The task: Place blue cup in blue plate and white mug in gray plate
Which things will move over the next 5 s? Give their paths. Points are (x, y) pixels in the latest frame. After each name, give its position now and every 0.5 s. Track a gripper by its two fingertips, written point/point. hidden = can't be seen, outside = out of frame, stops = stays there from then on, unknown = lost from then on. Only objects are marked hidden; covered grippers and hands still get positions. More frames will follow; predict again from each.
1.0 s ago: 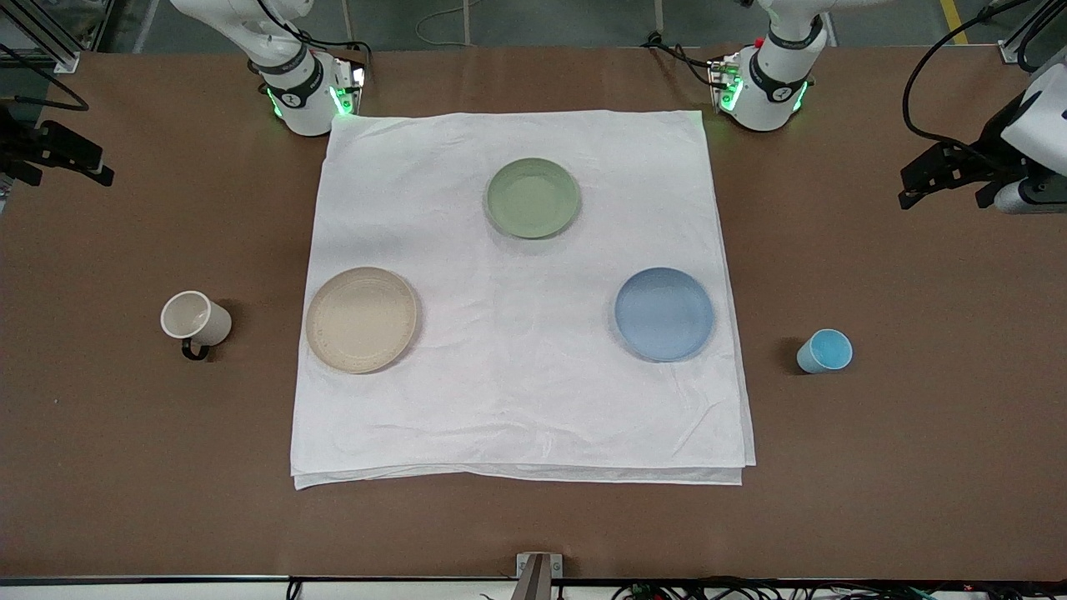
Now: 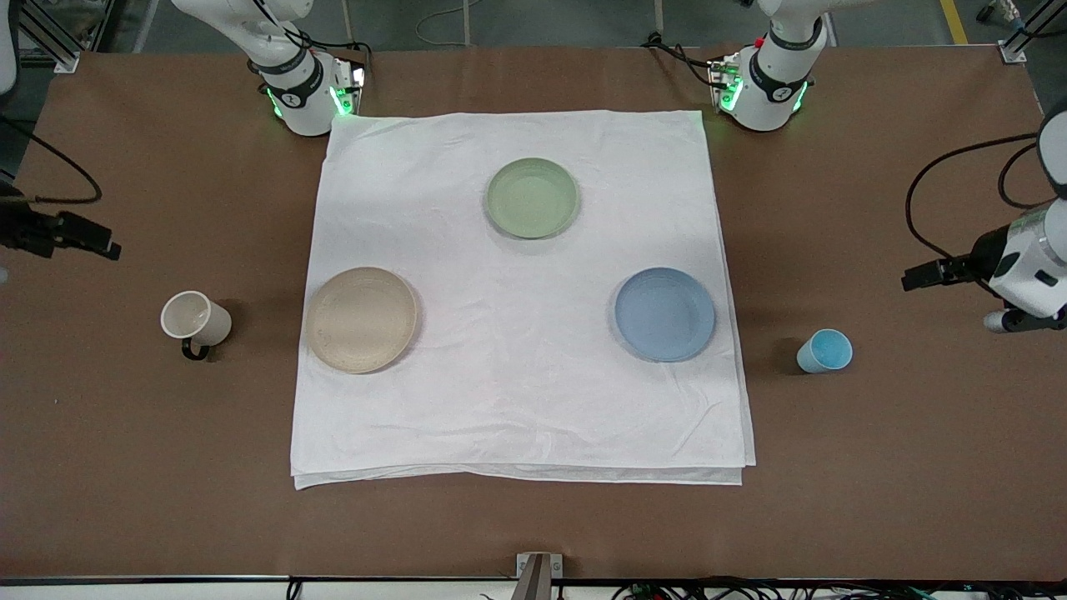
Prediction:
white mug with black handle: (195, 322) (195, 322) (195, 322) (195, 322) (197, 320) (208, 318) (254, 313) (324, 305) (346, 305) stops
blue cup: (824, 352) (824, 352) (824, 352) (824, 351) (805, 343) (743, 321) (686, 305) (671, 308) stops
robot's left gripper: (906, 283)/(963, 276) (872, 328)/(910, 321) (844, 344)/(874, 339) (832, 347)/(852, 345) (834, 349)/(836, 349) (755, 318)/(757, 318) (696, 299)/(697, 299) (680, 308)/(696, 305) (764, 324)/(816, 309) (891, 295)/(954, 283) (913, 238)/(986, 225)
robot's right gripper: (54, 250)/(116, 251) (108, 334)/(160, 338) (141, 355)/(186, 360) (172, 347)/(205, 351) (184, 343)/(206, 345) (189, 346)/(198, 347) (247, 341)/(256, 343) (318, 329)/(327, 332) (332, 326)/(340, 329) (320, 326)/(350, 336) (191, 332)/(242, 335)

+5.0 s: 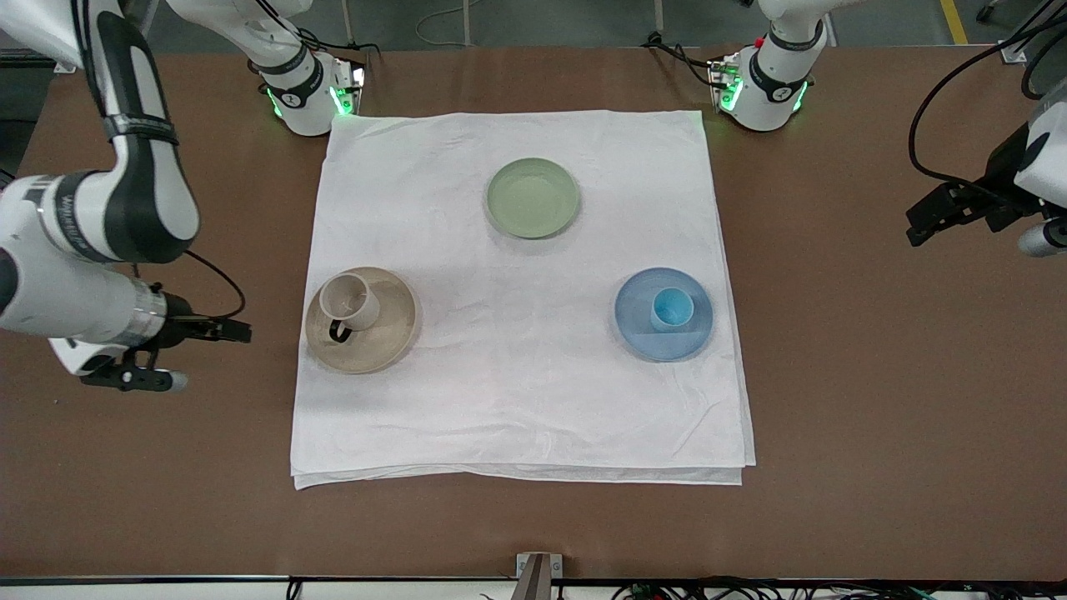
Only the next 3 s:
robot's left gripper: (914, 240)/(986, 227) (917, 222)/(986, 213) (895, 216)/(965, 210) (898, 214)/(968, 208) stops
robot's right gripper: (196, 332)/(248, 336) (107, 315)/(164, 318) (80, 305)/(141, 309) (63, 258)/(126, 261) (72, 209)/(134, 211) (47, 192)/(113, 193) (36, 190)/(106, 187)

